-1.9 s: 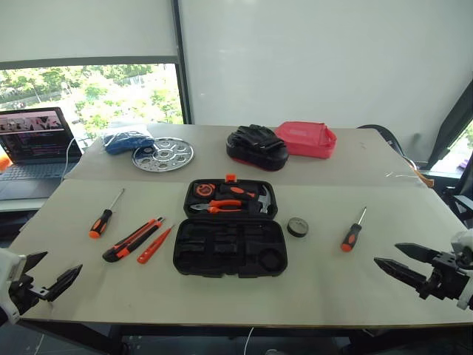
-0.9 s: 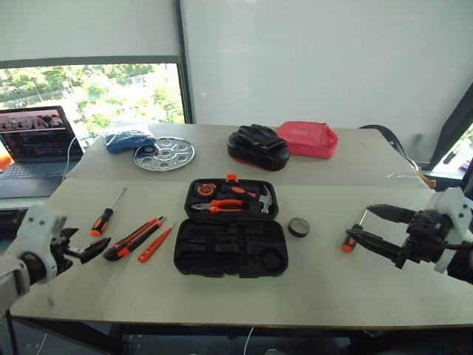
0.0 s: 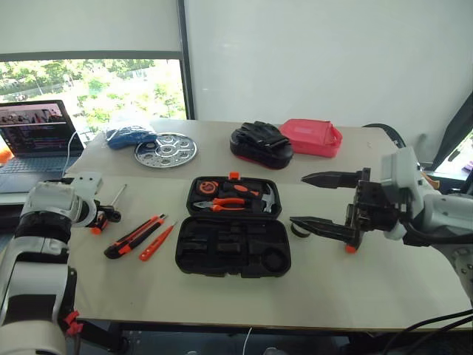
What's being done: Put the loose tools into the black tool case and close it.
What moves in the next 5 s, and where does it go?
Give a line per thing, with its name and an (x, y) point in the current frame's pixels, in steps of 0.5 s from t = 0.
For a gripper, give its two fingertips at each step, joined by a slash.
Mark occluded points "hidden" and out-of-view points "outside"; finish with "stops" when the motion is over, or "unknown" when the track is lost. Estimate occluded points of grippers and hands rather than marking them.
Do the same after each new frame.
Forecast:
black and orange screwdriver: (106, 214) (111, 214) (186, 181) (223, 206) (228, 222) (229, 222) (226, 221) (225, 220) (226, 220) (230, 220) (231, 220)
orange voltage tester pen: (157, 243) (157, 243) (162, 241) (159, 242) (160, 241) (161, 240) (161, 240) (161, 240) (162, 240) (165, 240) (166, 240)
left gripper: (98, 220)/(120, 218) (105, 218)/(118, 218) (187, 180)/(193, 184) (214, 203)/(218, 208) (215, 219)/(219, 225) (216, 220)/(220, 225) (224, 211)/(214, 228) (222, 205)/(221, 213) (224, 216)/(226, 220) (232, 220)/(235, 224) (240, 219)/(242, 225)
right gripper: (301, 179)/(289, 218) (300, 178)/(287, 216) (313, 187)/(297, 221) (334, 196)/(312, 225) (342, 197)/(318, 226) (339, 204)/(318, 234) (333, 208)/(313, 240) (331, 210)/(311, 241) stops

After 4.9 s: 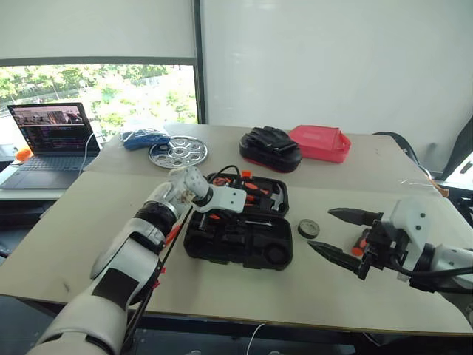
black and orange screwdriver: (231, 220) (229, 220) (226, 220) (224, 220) (218, 220) stops
black and orange screwdriver: (364, 237) (361, 235) (359, 233) (353, 229) (309, 198) (271, 202) (250, 220) (248, 222) (249, 225) (249, 225) (243, 226)
orange voltage tester pen: (167, 240) (163, 241) (160, 242) (157, 243) (151, 245) stops
black tape roll: (307, 228) (305, 227) (302, 226) (300, 226) (295, 222) stops
black tool case: (240, 223) (237, 222) (234, 222) (230, 221) (226, 220) stops
left gripper: (239, 223)/(241, 226) (246, 204)/(246, 219) (253, 186)/(251, 212) (258, 172)/(254, 206) (228, 176)/(224, 208) (201, 187)/(197, 221) (188, 197)/(184, 233) (191, 196)/(188, 232) (195, 192)/(192, 228) (196, 187)/(194, 223) (197, 184)/(194, 219)
right gripper: (327, 212)/(307, 242) (339, 218)/(322, 240) (351, 225)/(336, 238) (358, 230)/(347, 236) (322, 201)/(315, 211) (288, 202)/(286, 214) (267, 215)/(267, 227) (263, 217)/(262, 230) (260, 218)/(259, 231) (262, 219)/(261, 231) (259, 221)/(257, 232)

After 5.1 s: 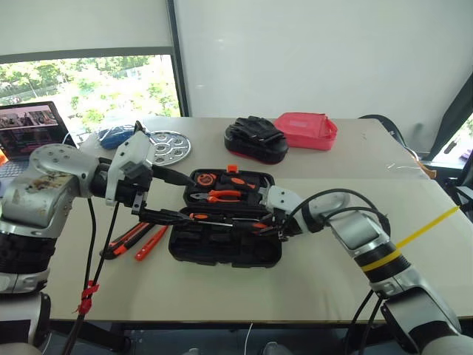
left gripper: (197, 184)/(194, 219) (195, 183)/(193, 218) (196, 179)/(196, 214) (196, 181)/(194, 216) (194, 181)/(192, 215) (193, 181)/(191, 216) (181, 189)/(181, 222) (134, 216)/(142, 241) (145, 225)/(155, 241) (152, 233)/(166, 243) (154, 235)/(164, 242)
right gripper: (257, 221)/(254, 233) (261, 219)/(259, 231) (253, 203)/(251, 219) (249, 216)/(248, 222) (244, 220)/(244, 225) (241, 221)/(240, 226) (241, 220)/(241, 225) (258, 212)/(257, 220) (260, 205)/(251, 228) (262, 197)/(246, 231) (263, 194)/(246, 228)

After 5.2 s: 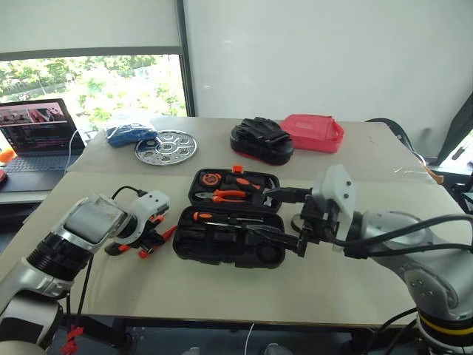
orange voltage tester pen: (158, 241) (148, 238) (176, 230) (215, 223) (209, 229) stops
left gripper: (155, 236)/(163, 242) (146, 233)/(153, 240) (175, 224)/(178, 232) (214, 217)/(211, 226) (208, 224)/(206, 233) (209, 224)/(207, 233) (214, 220)/(202, 246) (212, 219)/(204, 240) (209, 221)/(205, 232) (209, 223)/(208, 227) (210, 224)/(208, 229)
right gripper: (263, 192)/(246, 227) (269, 205)/(256, 243) (271, 209)/(257, 246) (271, 214)/(255, 250) (273, 214)/(256, 248) (271, 212)/(255, 247) (270, 212)/(253, 246) (270, 211)/(254, 246) (271, 211)/(255, 245) (271, 209)/(254, 243) (269, 207)/(252, 241)

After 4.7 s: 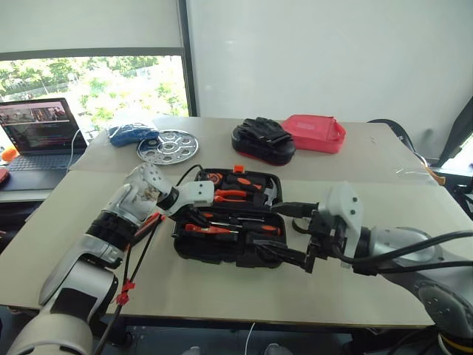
orange and black utility knife: (139, 231) (139, 231) (135, 234) (138, 232) (136, 233) (136, 234) (167, 228) (208, 232) (209, 240) (209, 245) (212, 249)
left gripper: (210, 223)/(208, 227) (211, 225)/(208, 230) (177, 213)/(180, 226) (125, 208)/(140, 229) (130, 218)/(145, 238) (133, 229)/(144, 241) (161, 224)/(167, 237) (199, 226)/(199, 243) (201, 233)/(200, 249) (202, 238)/(201, 254) (206, 236)/(203, 258)
right gripper: (270, 208)/(253, 242) (268, 207)/(251, 241) (270, 206)/(256, 240) (266, 206)/(255, 240) (259, 207)/(248, 242) (258, 208)/(247, 244) (261, 213)/(249, 250) (264, 218)/(253, 254) stops

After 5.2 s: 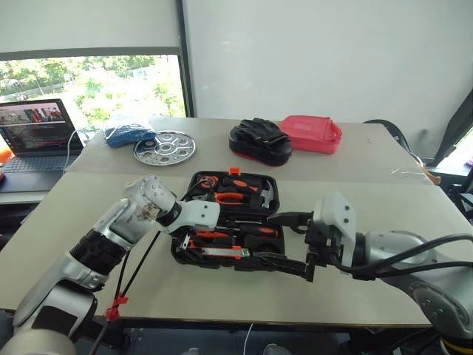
black tape roll: (302, 223) (302, 223) (302, 223) (302, 223) (302, 223) (302, 223) (294, 228) (282, 236) (270, 243) (268, 249) (268, 252)
left gripper: (210, 233)/(203, 262) (209, 234)/(206, 243) (209, 238)/(206, 244) (217, 235)/(215, 242) (230, 211)/(234, 230) (226, 192)/(224, 224) (224, 189)/(222, 223) (222, 191)/(220, 227) (221, 193)/(218, 230) (222, 192)/(219, 230) (225, 191)/(220, 229)
right gripper: (266, 219)/(252, 254) (266, 218)/(252, 254) (266, 218)/(252, 254) (271, 217)/(257, 252) (293, 216)/(281, 245) (304, 215)/(299, 232) (293, 221)/(291, 235) (280, 229)/(277, 245) (267, 237)/(263, 255) (263, 241)/(260, 267) (262, 243)/(259, 277)

